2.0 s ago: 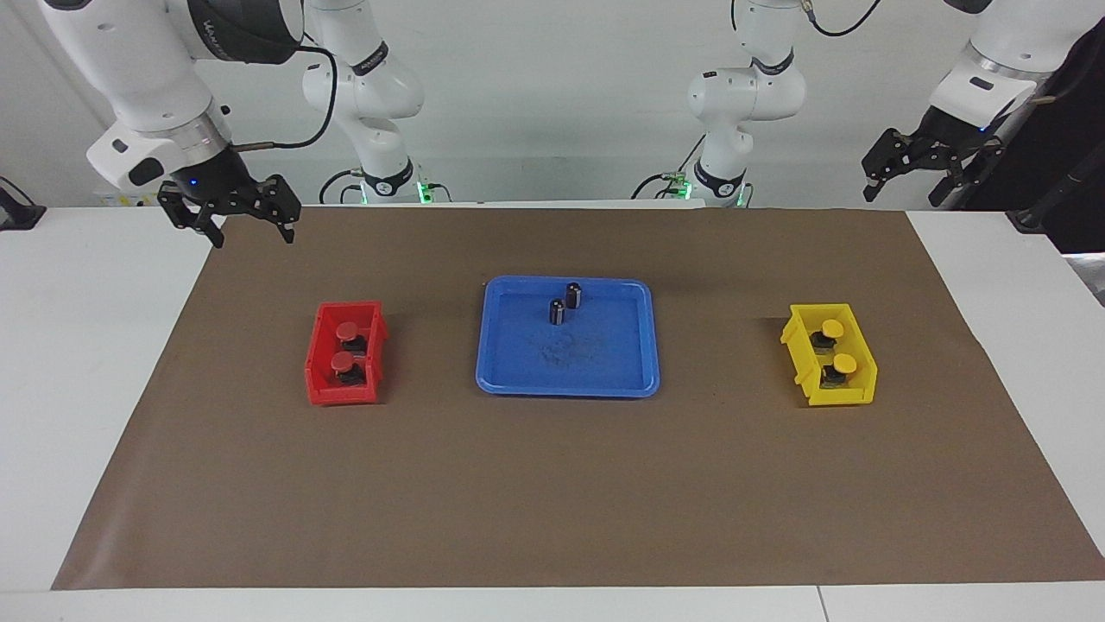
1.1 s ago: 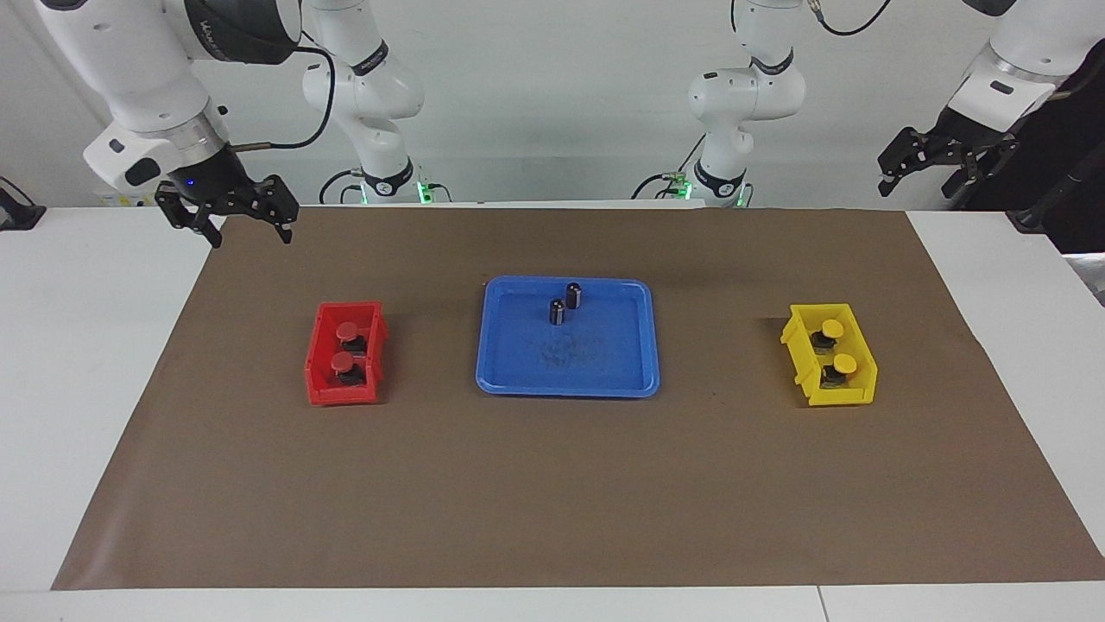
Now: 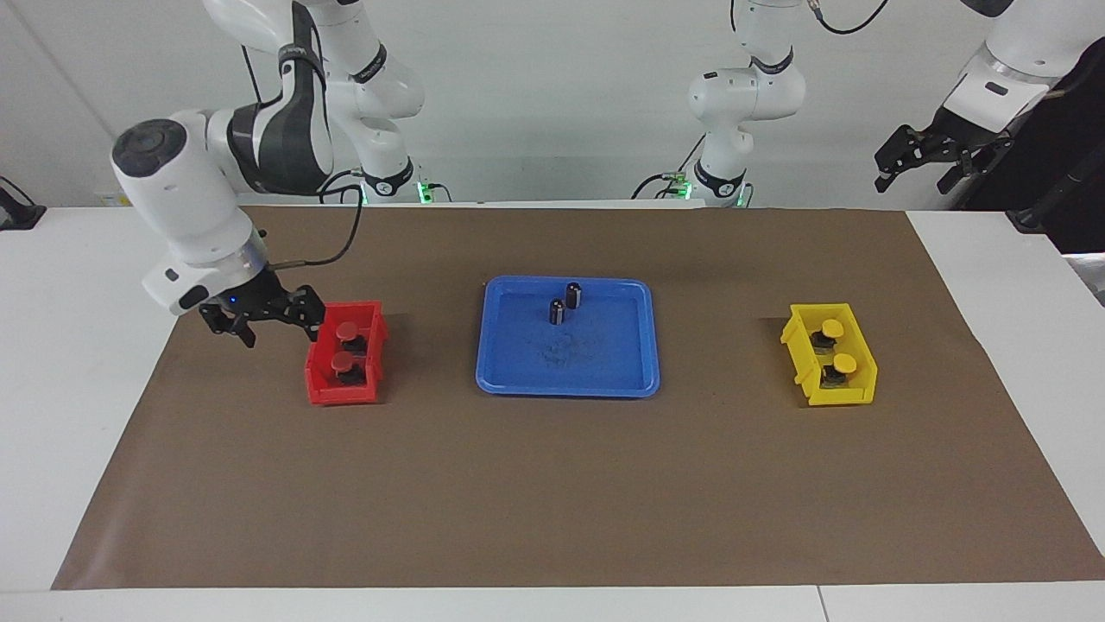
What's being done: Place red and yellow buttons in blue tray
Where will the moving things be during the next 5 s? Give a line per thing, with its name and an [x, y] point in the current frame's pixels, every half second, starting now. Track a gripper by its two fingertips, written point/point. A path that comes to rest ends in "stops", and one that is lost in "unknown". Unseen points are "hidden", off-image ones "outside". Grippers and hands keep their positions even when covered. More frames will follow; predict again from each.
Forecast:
red push button: [347, 370] [347, 370] [347, 370] [347, 370] [347, 370] [342, 366] [362, 355] [434, 348] [516, 349] [554, 349] [554, 349]
yellow push button: [839, 370] [839, 370] [839, 370] [839, 370] [839, 370] [839, 370] [839, 370] [839, 370] [839, 370] [840, 360] [842, 336]
robot's left gripper: [885, 187]/[943, 188] [883, 186]/[941, 187] [873, 185]/[929, 186] [870, 185]/[926, 186] [866, 189]/[921, 190] [862, 242]/[913, 241] [857, 309]/[899, 308] [838, 358]/[874, 357] [833, 368]/[868, 367] [837, 374]/[857, 372] [854, 336]/[877, 333]
robot's right gripper: [251, 339]/[310, 335] [308, 363]/[352, 359] [312, 366]/[351, 364] [318, 370]/[355, 368] [322, 368]/[358, 366] [331, 367]/[352, 366] [311, 341]/[336, 338] [477, 337]/[501, 338] [549, 344]/[570, 346] [537, 344]/[569, 346] [419, 341]/[465, 343]

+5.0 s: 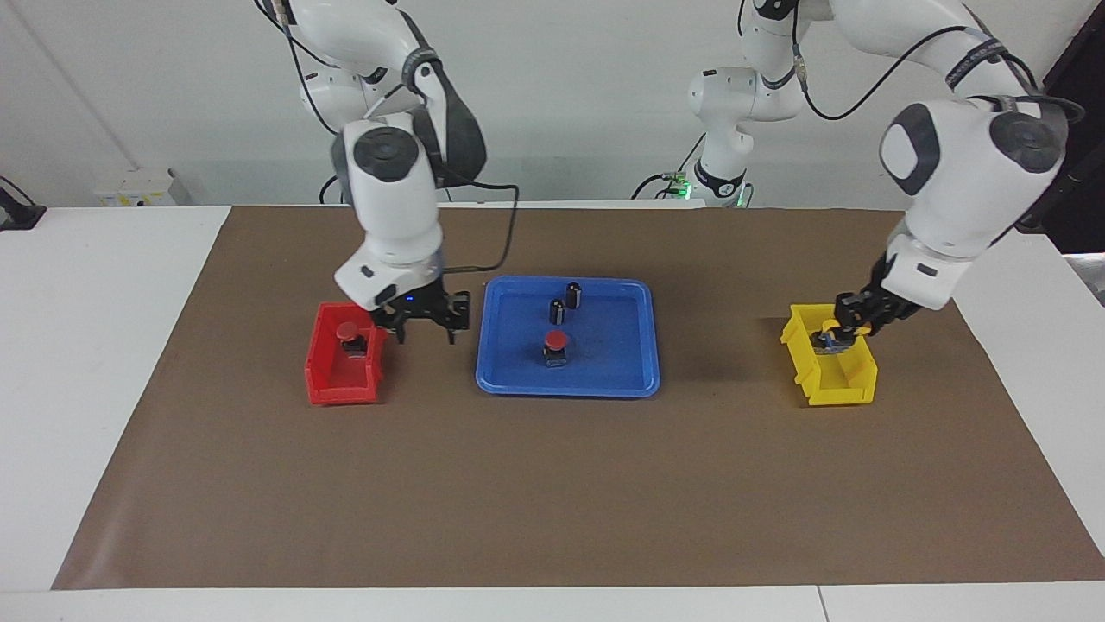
red push button: [351, 339] [351, 339] [351, 339] [351, 339] [351, 337] [351, 327] [498, 347] [504, 355] stops
yellow push button: [843, 335] [628, 321] [600, 346] stops
robot's left gripper: [847, 336]/[869, 332] [619, 325]/[640, 321] [595, 350]/[615, 345] [586, 353]/[625, 345] [674, 314]/[725, 304] [828, 290]/[880, 286] [826, 321]/[858, 317] [822, 333]/[853, 330] [819, 341]/[849, 337] [820, 340]/[851, 337] [831, 340]/[850, 338]
robot's right gripper: [408, 341]/[454, 341] [321, 330]/[360, 326] [329, 338]/[364, 335] [328, 338]/[362, 335] [337, 339]/[359, 337] [334, 324]/[358, 321] [486, 344]/[509, 344] [494, 355]/[515, 355] [497, 351]/[520, 351] [445, 345]/[495, 348] [302, 291]/[361, 299]

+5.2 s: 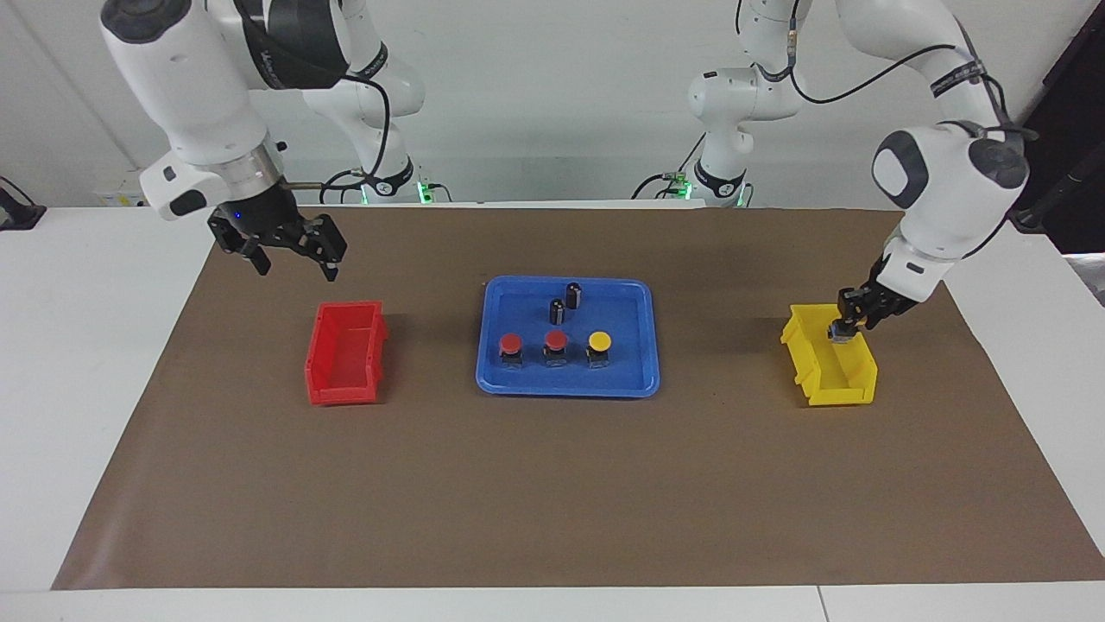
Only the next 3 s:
yellow push button: [846, 327] [716, 325] [648, 338] [637, 343] stops
robot's left gripper: [848, 328]/[868, 326] [715, 327]/[734, 323] [637, 344]/[657, 342] [623, 349]/[642, 347] [623, 340]/[669, 334] [739, 294]/[791, 292] [829, 229]/[885, 231]
robot's right gripper: [268, 271]/[330, 277] [234, 246]/[298, 250] [253, 236]/[315, 239] stops

